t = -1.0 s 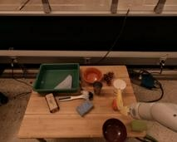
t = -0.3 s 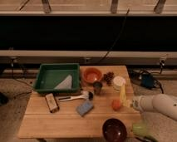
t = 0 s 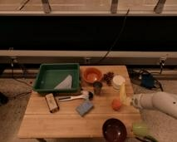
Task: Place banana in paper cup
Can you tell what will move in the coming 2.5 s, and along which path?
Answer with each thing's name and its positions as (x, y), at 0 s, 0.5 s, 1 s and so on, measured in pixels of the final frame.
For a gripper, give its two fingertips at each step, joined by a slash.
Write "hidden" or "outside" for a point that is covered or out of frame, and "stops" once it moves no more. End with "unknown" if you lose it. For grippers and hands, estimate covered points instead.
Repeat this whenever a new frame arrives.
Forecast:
yellow banana: (123, 93) (124, 90) (125, 84) (119, 77) (116, 77) (115, 82)
green plastic cup: (140, 129) (139, 127) (139, 124) (138, 122) stops
robot's right gripper: (121, 102)/(124, 102) (123, 99)/(125, 99) (124, 94)/(126, 94) (117, 86)/(121, 85) (110, 87)/(122, 85) (112, 90)/(125, 88)

